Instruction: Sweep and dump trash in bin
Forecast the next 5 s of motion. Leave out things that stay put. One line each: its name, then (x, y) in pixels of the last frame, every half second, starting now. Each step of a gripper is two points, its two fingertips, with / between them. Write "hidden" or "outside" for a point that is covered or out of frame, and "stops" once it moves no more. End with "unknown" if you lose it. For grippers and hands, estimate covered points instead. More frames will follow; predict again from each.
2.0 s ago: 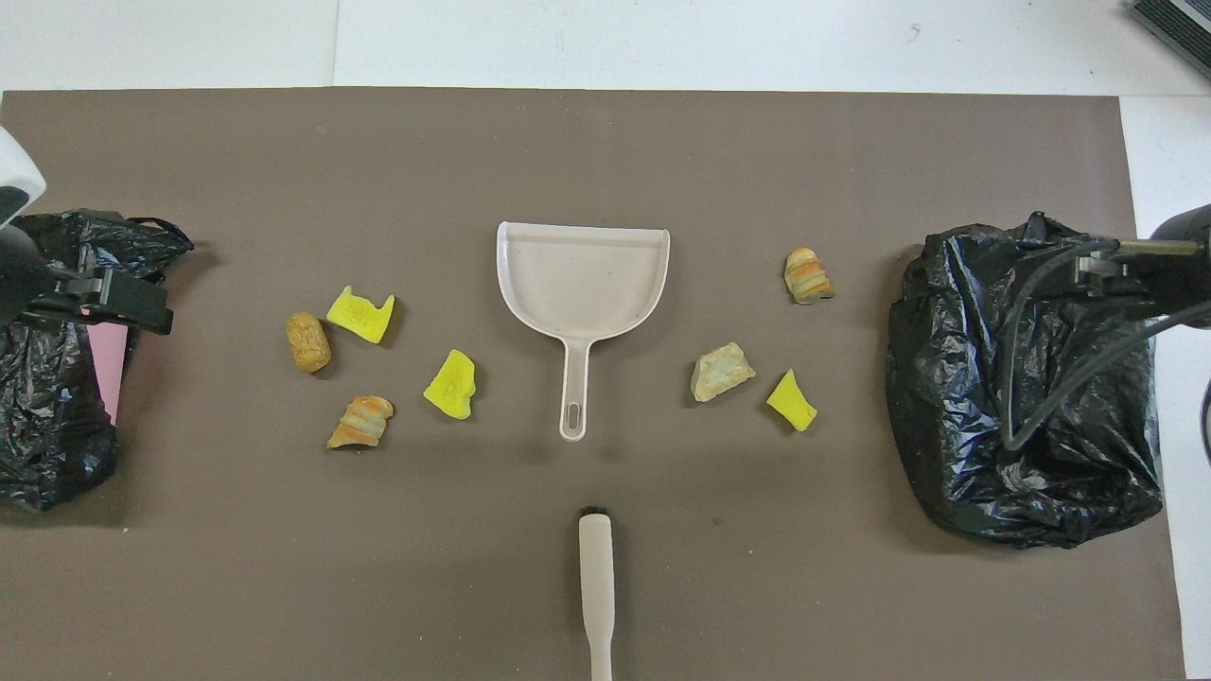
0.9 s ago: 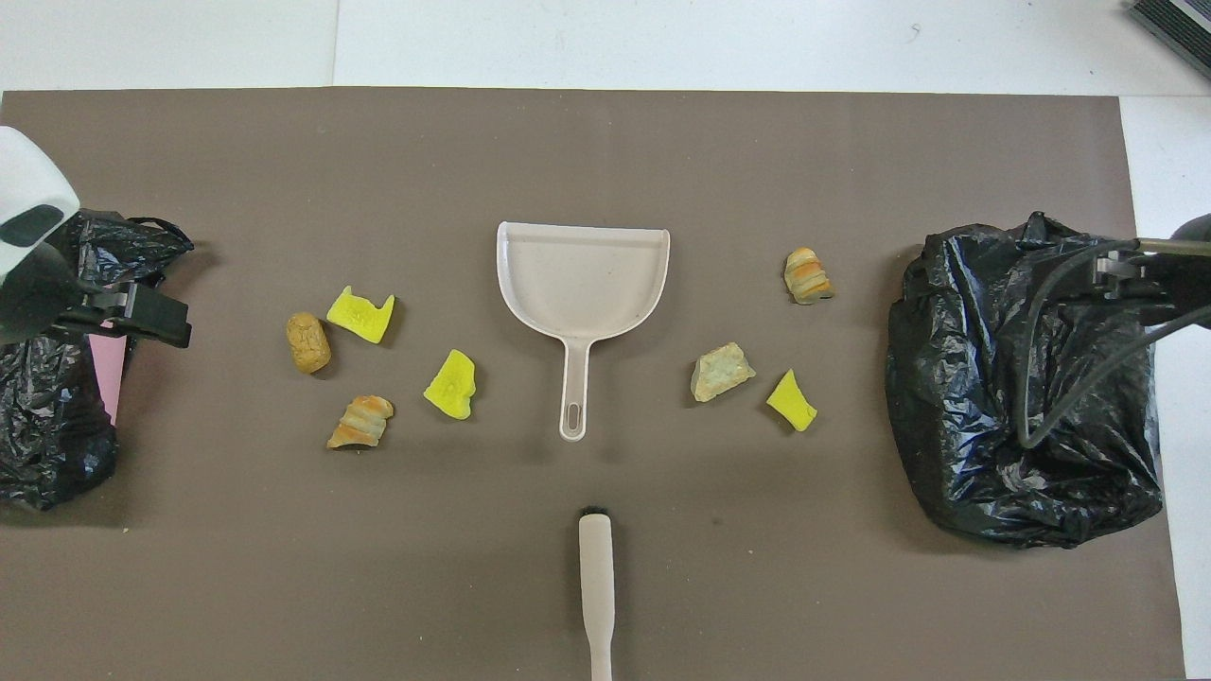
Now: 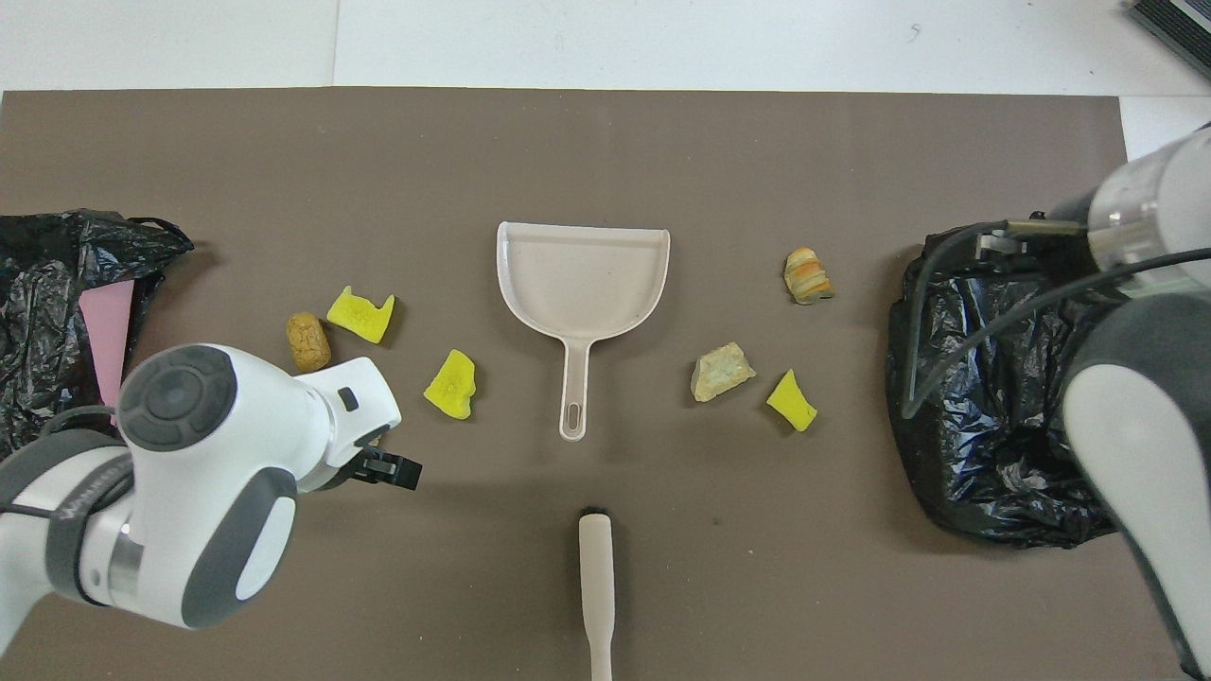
beige dustpan: (583, 305) (583, 305) (583, 305) (583, 305) (583, 305) (583, 305) (580, 299) (576, 290) (559, 300) (573, 320) (585, 356)
beige hand brush: (596, 600) (596, 600) (596, 600) (596, 600) (588, 603) (546, 608) (476, 575) (386, 507) (281, 443) (268, 412) (319, 384)
brown oval bread nugget: (307, 342) (307, 342) (307, 342) (307, 342) (307, 342) (307, 342) (307, 342) (307, 342) (307, 342) (307, 342) (357, 329)
notched yellow-green sponge piece: (360, 314) (360, 314) (360, 314) (360, 314) (360, 314) (360, 314) (360, 314) (360, 314) (360, 314) (360, 314) (406, 314)
robot's left gripper: (397, 469)/(324, 451) (512, 562)/(440, 546) (626, 664)/(552, 650) (628, 677)/(569, 668) (602, 665)/(582, 663) (557, 629)/(537, 630) (500, 603)/(479, 605) (405, 536)/(384, 540) (293, 472)/(272, 477) (284, 447)/(265, 451) (333, 415)/(314, 416)
robot's right gripper: (1043, 282)/(941, 271) (810, 284)/(724, 277) (674, 323)/(596, 317) (606, 362)/(534, 359) (599, 371)/(533, 369) (598, 379)/(546, 378) (588, 381)/(565, 381) (601, 366)/(576, 369) (625, 375)/(604, 389) (669, 348)/(658, 370) (677, 353)/(674, 376)

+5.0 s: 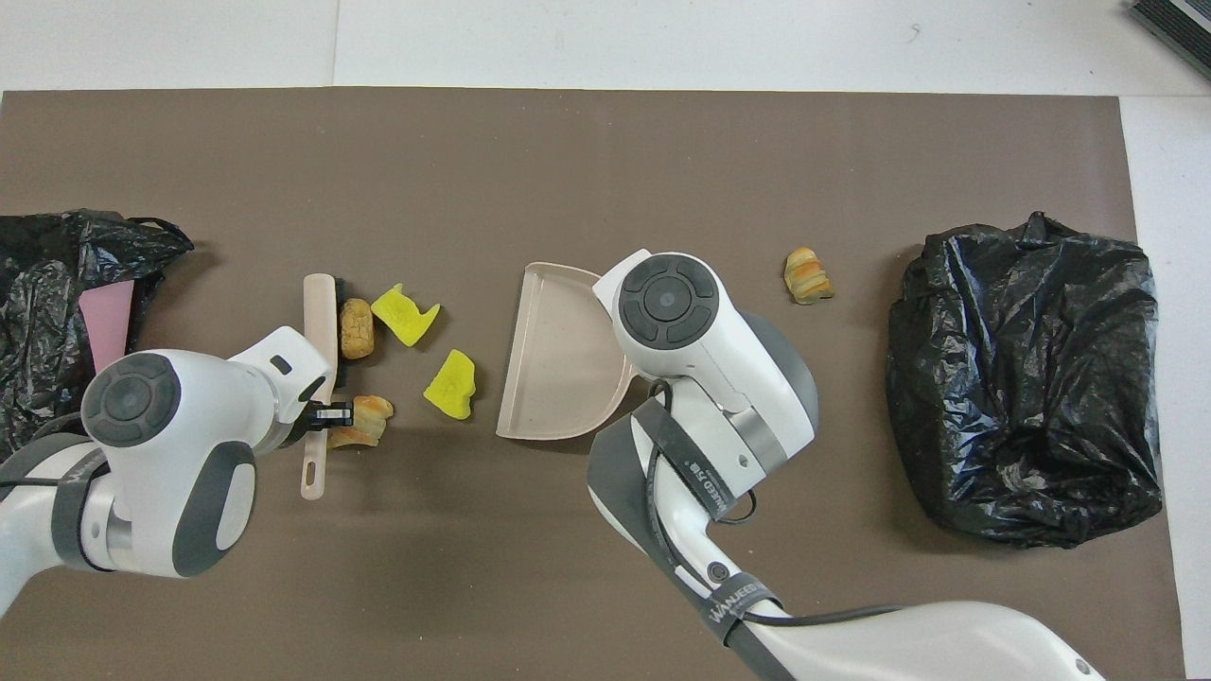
beige dustpan: (585, 356) (588, 372) (590, 376) (590, 376) (578, 386) (575, 394) (575, 397) (575, 397) (575, 397) (582, 384) (597, 365)
beige hand brush: (318, 384) (407, 401) (499, 419) (470, 408) (373, 434) (324, 480) (344, 493) (423, 470) (507, 465) (469, 427) (442, 408)
brown oval bread nugget: (356, 329) (447, 346) (545, 364) (560, 369) (546, 378) (545, 387) (545, 390) (549, 390) (569, 393) (567, 384) (580, 365)
notched yellow-green sponge piece: (405, 314) (483, 329) (560, 329) (575, 331) (555, 339) (550, 347) (549, 348) (554, 349) (581, 352) (588, 347) (603, 329)
yellow sponge chunk: (450, 384) (463, 391) (555, 419) (568, 425) (560, 433) (562, 442) (560, 445) (560, 446) (558, 450) (540, 439) (552, 420)
long striped croissant piece: (360, 422) hidden hidden hidden (360, 422) (360, 422) (377, 415) (459, 387) (538, 376) (533, 355) (546, 332)
robot's left gripper: (332, 415)/(313, 416) (418, 434)/(400, 434) (514, 457)/(496, 456) (488, 442)/(470, 442) (388, 459)/(368, 464) (341, 513)/(322, 523) (366, 520)/(346, 527) (449, 497)/(430, 500) (526, 495)/(508, 496) (482, 451)/(464, 455) (467, 439)/(448, 444)

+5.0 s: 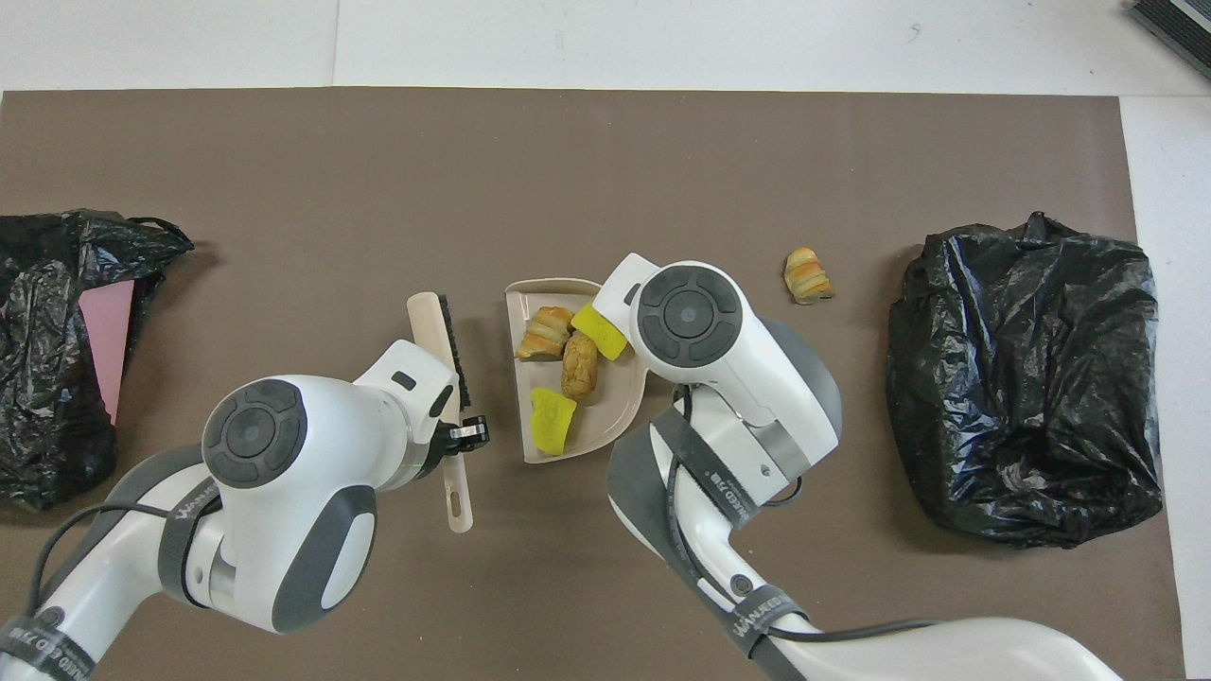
beige dustpan: (596, 365) (694, 328) (792, 290) (974, 345) (1078, 383) (1099, 393) (1114, 397) (1130, 409) (1137, 412) (1173, 401) (1159, 385)
beige hand brush: (441, 407) (492, 486) (544, 565) (547, 573) stops
brown oval bread nugget: (579, 365) (677, 329) (775, 292) (965, 351) (1069, 390) (1068, 403) (1056, 410) (1046, 413) (1037, 416) (1052, 410) (1054, 409)
notched yellow-green sponge piece: (602, 329) (704, 289) (807, 249) (990, 300) (1088, 335) (1095, 348) (1090, 359) (1086, 370) (1077, 383) (1076, 370) (1063, 354)
yellow sponge chunk: (551, 420) (643, 386) (736, 353) (930, 410) (1039, 449) (1035, 459) (1012, 462) stops
long striped croissant piece: (545, 333) (638, 291) (732, 249) (914, 317) (1013, 361) (1014, 372) stops
robot's left gripper: (467, 439)/(448, 444) (508, 499)/(488, 503) (559, 597)/(540, 599) (574, 596)/(526, 605) (532, 490)/(460, 502) (421, 391)/(344, 398) (309, 327)/(226, 329) (203, 316)/(109, 312) (155, 319)/(60, 313) (149, 338)/(53, 331) (142, 341)/(45, 333)
robot's right gripper: (683, 336)/(687, 359) (781, 291)/(784, 317) (922, 270)/(922, 299) (1129, 318)/(1134, 348) outside outside outside outside outside outside outside

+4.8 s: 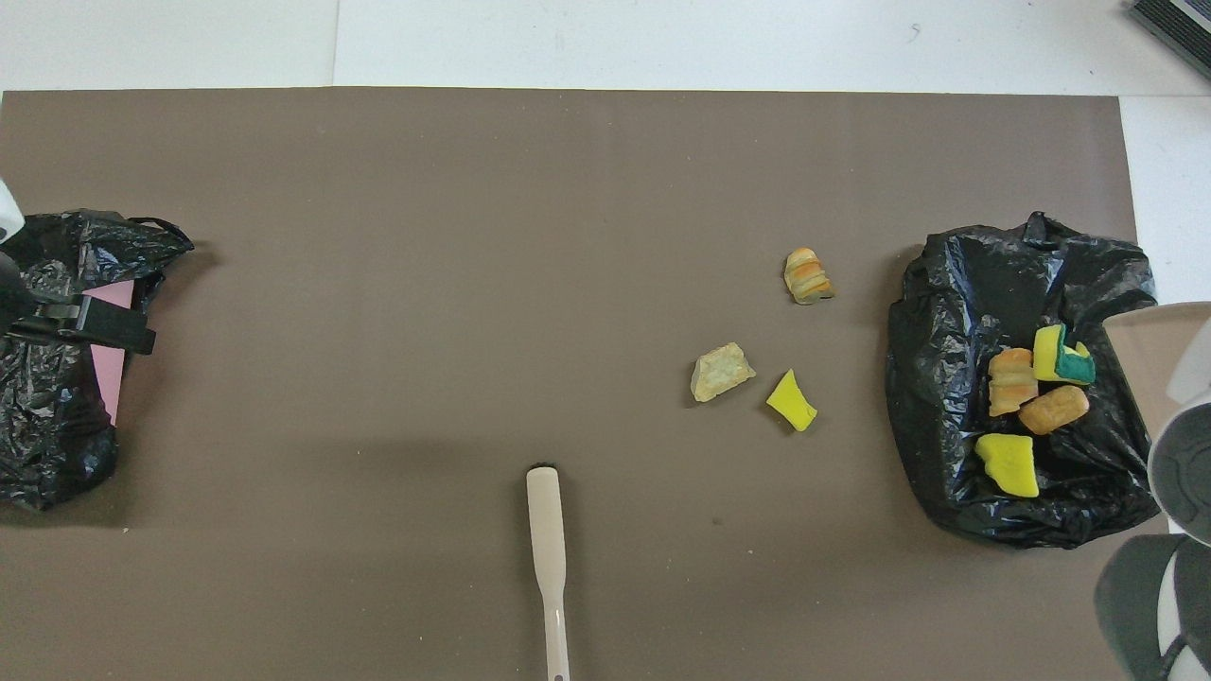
beige dustpan: (1179, 392) (1113, 371) (901, 279) (702, 227) (610, 233) (550, 252) (543, 276) stops
robot's left gripper: (142, 341)/(44, 333) (143, 341)/(45, 333) (143, 341)/(45, 333) (141, 341)/(43, 333) (142, 341)/(43, 333) (142, 341)/(44, 333) (145, 341)/(47, 333) (152, 330)/(53, 321) (155, 328)/(56, 318) (155, 322)/(56, 312) (188, 330)/(93, 318)
robot's right gripper: outside outside (1055, 310)/(1041, 342) (794, 307)/(772, 329) (649, 312)/(624, 321) (562, 336)/(538, 338) (548, 353)/(525, 353) (558, 341)/(533, 341) (592, 310)/(528, 309) (625, 341)/(540, 338) (613, 464)/(527, 467)

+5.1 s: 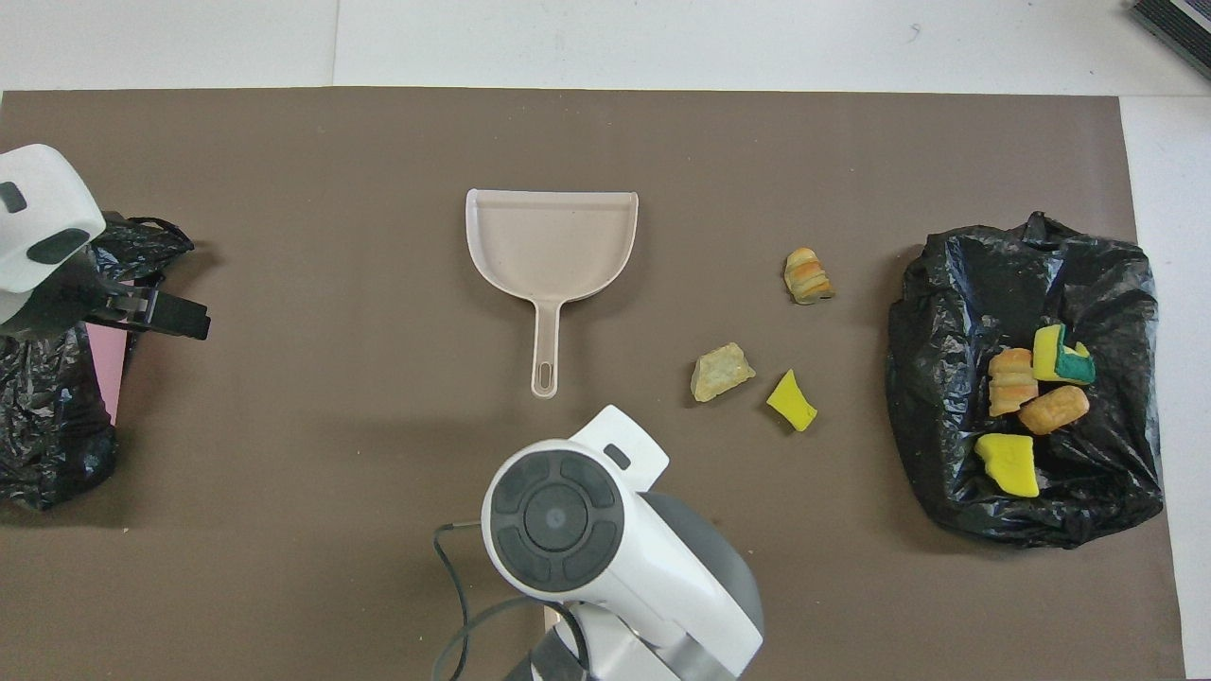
beige dustpan: (551, 270) (551, 270) (551, 270) (551, 270) (551, 270) (545, 260) (526, 247) (512, 259) (529, 310) (546, 372) (567, 395)
beige hand brush: (549, 575) (549, 575) (549, 575) (556, 573) (569, 568) (621, 545) (717, 500) (809, 427) (856, 335) (864, 311) (836, 363)
short striped croissant piece: (808, 276) (808, 276) (808, 276) (808, 276) (808, 276) (808, 276) (808, 276) (808, 276) (808, 276) (802, 289) (785, 328)
robot's left gripper: (198, 326)/(104, 313) (352, 305)/(269, 289) (453, 302)/(378, 286) (524, 320)/(453, 307) (569, 338)/(502, 328) (547, 337)/(524, 334) (510, 318)/(487, 313) (449, 333)/(429, 320) (437, 368)/(425, 348) (455, 425)/(448, 402) (484, 453)/(475, 431)
robot's right gripper: (609, 508)/(524, 511) (603, 608)/(525, 618) (599, 632)/(526, 643) (580, 633)/(546, 638) (573, 633)/(552, 636) (631, 601)/(610, 599) (718, 564)/(696, 559) (824, 485)/(802, 481) (867, 368)/(846, 369) (876, 346)/(856, 349) (869, 399)/(850, 406)

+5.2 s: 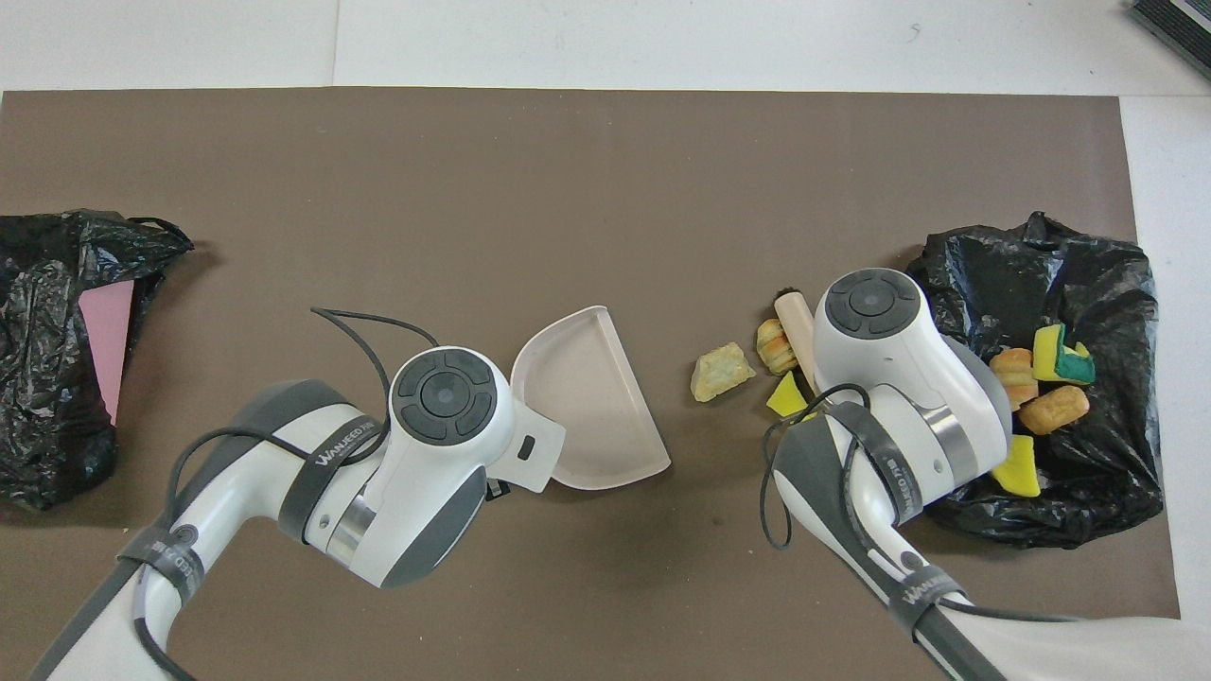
beige dustpan: (575, 405) (577, 405) (583, 409) (585, 409) (564, 395) (508, 350) (448, 310) (387, 291) (307, 277) (138, 301) (30, 350)
beige hand brush: (825, 384) (752, 423) (652, 455) (642, 474) (690, 486) (729, 503) (657, 545) (595, 578) (571, 592) stops
short striped croissant piece: (778, 344) (718, 370) (621, 409) (608, 421) (589, 407) (536, 364) (473, 329) (404, 319) (317, 313) (172, 325) hidden
pale bread chunk: (721, 373) (669, 375) (578, 375) (573, 378) (553, 364) (496, 322) (434, 285) (371, 267) (290, 251) (151, 259) hidden
triangular yellow sponge piece: (791, 401) (727, 433) hidden hidden hidden (599, 396) (523, 359) (438, 350) (348, 347) (164, 375) (6, 416)
robot's left gripper: (486, 454)/(477, 432) (489, 454)/(481, 432) (496, 451)/(489, 428) (496, 447)/(490, 424) (483, 437)/(478, 415) (415, 391)/(409, 368) (342, 354)/(337, 332) (313, 345)/(309, 321) (186, 326)/(183, 300) outside outside
robot's right gripper: (861, 434)/(842, 441) (776, 475)/(756, 478) (677, 515)/(657, 518) (653, 535)/(631, 537) (702, 553)/(680, 552) (762, 550)/(741, 550) (676, 605)/(654, 606) (607, 667)/(585, 668) (581, 662)/(561, 662) (586, 665)/(566, 666) (601, 652)/(547, 654)

